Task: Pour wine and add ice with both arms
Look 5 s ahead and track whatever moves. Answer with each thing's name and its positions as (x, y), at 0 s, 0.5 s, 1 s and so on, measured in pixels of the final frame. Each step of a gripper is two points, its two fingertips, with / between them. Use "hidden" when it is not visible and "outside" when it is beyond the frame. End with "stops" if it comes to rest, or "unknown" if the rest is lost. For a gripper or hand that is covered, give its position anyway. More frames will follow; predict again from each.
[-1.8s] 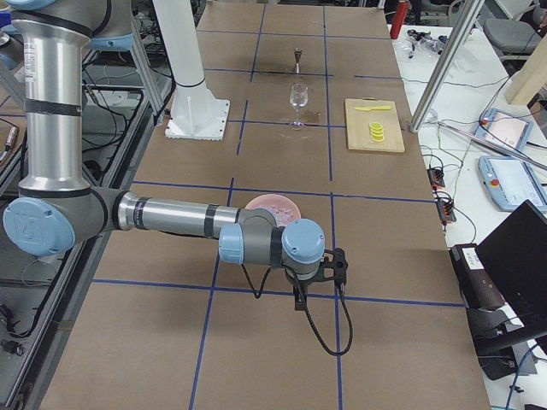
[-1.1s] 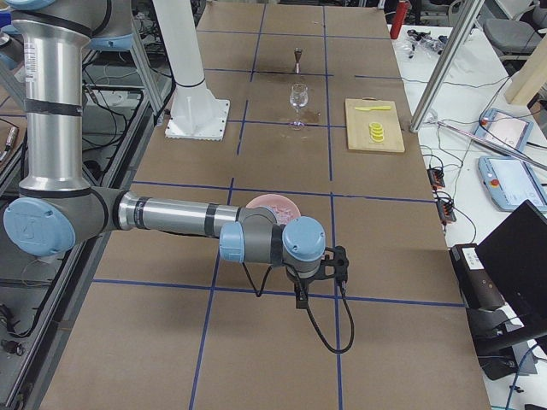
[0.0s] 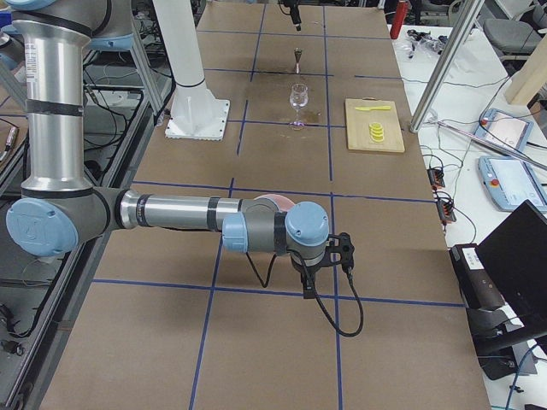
robot's left gripper: (298, 26)/(297, 33) (286, 44)/(286, 51) (282, 51)/(283, 59) (291, 54)/(293, 63) (295, 55)/(298, 64) (296, 59)/(299, 67) stops
robot's right gripper: (306, 259)/(308, 290) (308, 255)/(310, 287) (316, 234)/(314, 264) (315, 216)/(311, 245) (309, 207)/(304, 235) (306, 206)/(301, 233) stops

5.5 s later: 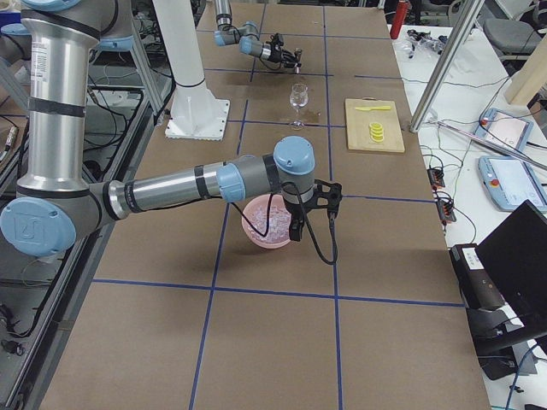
steel jigger: (297, 61) (297, 61) (297, 61) (298, 58) (299, 55) (302, 52) (308, 49) (313, 46) (314, 50) (314, 54) (315, 57)
robot's left gripper: (298, 63)/(299, 67) (298, 63)/(299, 67) (298, 63)/(299, 67) (298, 63)/(299, 66) (299, 60)/(300, 61) (303, 56)/(303, 58) (311, 51)/(311, 54) (315, 49)/(315, 52) (316, 54)/(316, 57) (316, 58)/(315, 61) (317, 61)/(316, 65)
robot's right gripper: (304, 209)/(298, 237) (304, 209)/(299, 237) (304, 209)/(298, 237) (304, 210)/(298, 237) (304, 210)/(298, 237) (304, 210)/(299, 237) (305, 208)/(300, 236) (305, 207)/(300, 235) (305, 208)/(300, 235) (307, 205)/(302, 232) (304, 198)/(300, 224)

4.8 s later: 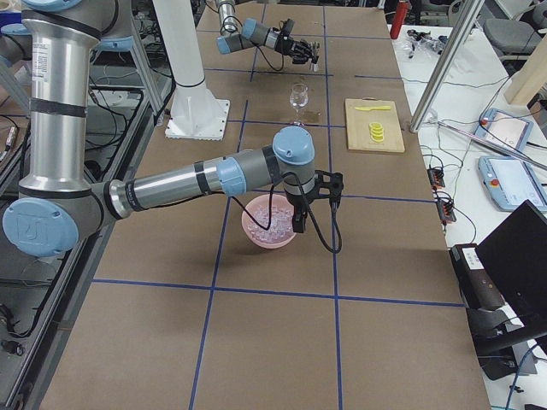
steel jigger: (315, 56) (315, 59) (314, 61) (312, 63) (308, 69) stops
robot's left gripper: (317, 60)/(316, 63) (317, 62)/(316, 66) (316, 65)/(314, 69) (315, 67)/(313, 71) (311, 74)/(308, 78) stops
robot's right gripper: (306, 201)/(302, 228) (301, 192)/(297, 217) (297, 185)/(291, 208) stops

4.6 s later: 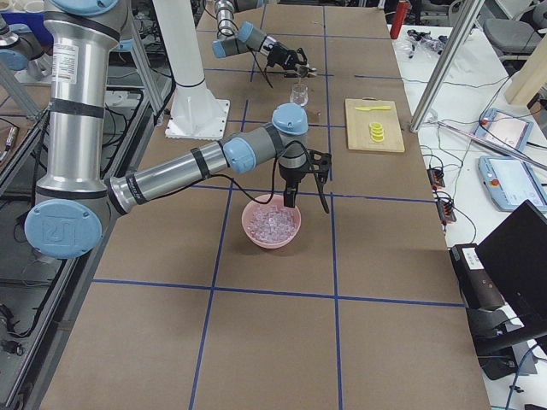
steel jigger: (306, 71) (307, 69) (308, 68) (309, 67) (309, 67) (308, 67) (308, 62) (309, 58) (309, 54) (308, 50) (307, 48)
robot's left gripper: (311, 74)/(309, 78) (313, 71)/(310, 75) (314, 68)/(312, 72) (314, 68)/(312, 71) (314, 67)/(312, 71) (313, 68)/(311, 72) (312, 65)/(310, 70) (313, 61)/(311, 66) (313, 57)/(311, 61) (311, 53)/(309, 56) (309, 50)/(308, 53)
robot's right gripper: (297, 183)/(292, 206) (297, 183)/(292, 206) (297, 183)/(291, 206) (297, 183)/(291, 207) (297, 183)/(291, 206) (297, 182)/(292, 205) (298, 182)/(293, 206) (298, 185)/(294, 208) (290, 189)/(287, 211) (283, 196)/(280, 217) (279, 207)/(276, 228)

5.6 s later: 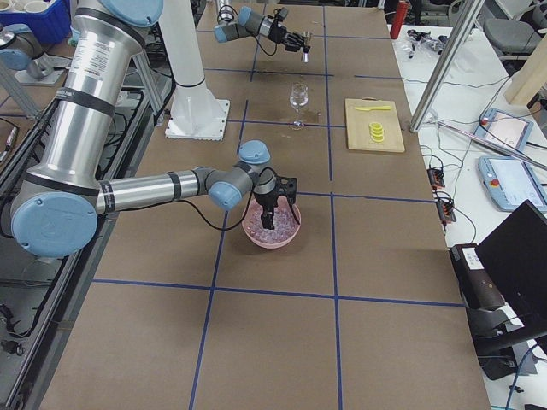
steel jigger: (306, 47) (305, 46) (305, 46) (305, 47) (303, 46) (300, 47) (297, 49) (293, 51) (290, 54) stops
clear ice cube: (270, 225) (270, 225) (270, 223) (271, 216) (273, 207) (274, 200) (274, 195) (275, 190) (278, 181) (281, 171) (284, 163)
robot's left gripper: (308, 51)/(307, 53) (308, 50)/(307, 52) (308, 50)/(307, 52) (308, 51)/(307, 53) (304, 50)/(304, 52) (302, 50)/(302, 52) (299, 51)/(299, 53) (295, 54)/(295, 55) (291, 57)/(291, 59) stops
robot's right gripper: (275, 208)/(272, 229) (274, 216)/(272, 227) (274, 219)/(273, 224) (275, 211)/(275, 216) (278, 200)/(277, 205) (280, 188)/(280, 193) (281, 182)/(280, 187) (281, 181)/(280, 186) (283, 175)/(282, 180) (287, 160)/(287, 166) (291, 148)/(291, 154)

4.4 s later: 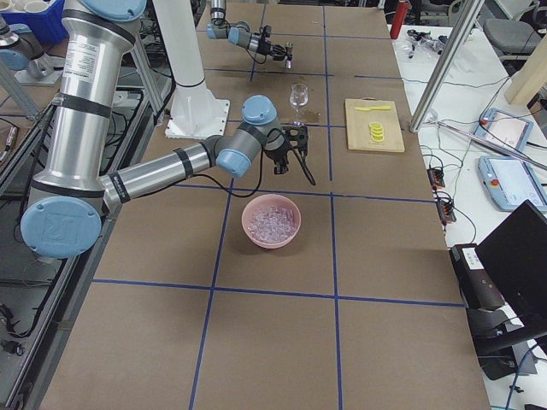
clear ice cube: (280, 173) (283, 165) (286, 157) (289, 149) (292, 141) (293, 135) (295, 131) (296, 127) (296, 117) (296, 104) (296, 92)
robot's left gripper: (290, 59)/(290, 60) (290, 59)/(290, 61) (289, 61)/(289, 62) (289, 62)/(289, 64) (289, 61)/(289, 65) (287, 59)/(286, 67) (284, 61)/(282, 70) (278, 59)/(275, 68) (269, 55)/(265, 63) (263, 53)/(258, 61) (265, 46)/(259, 55)
robot's right gripper: (286, 165)/(286, 170) (290, 151)/(290, 157) (294, 141)/(294, 146) (294, 137)/(294, 142) (296, 131)/(296, 136) (298, 123)/(298, 128) (299, 119)/(299, 125) (301, 115)/(301, 121) (304, 106)/(304, 112) (304, 89)/(304, 94) (299, 79)/(299, 84)

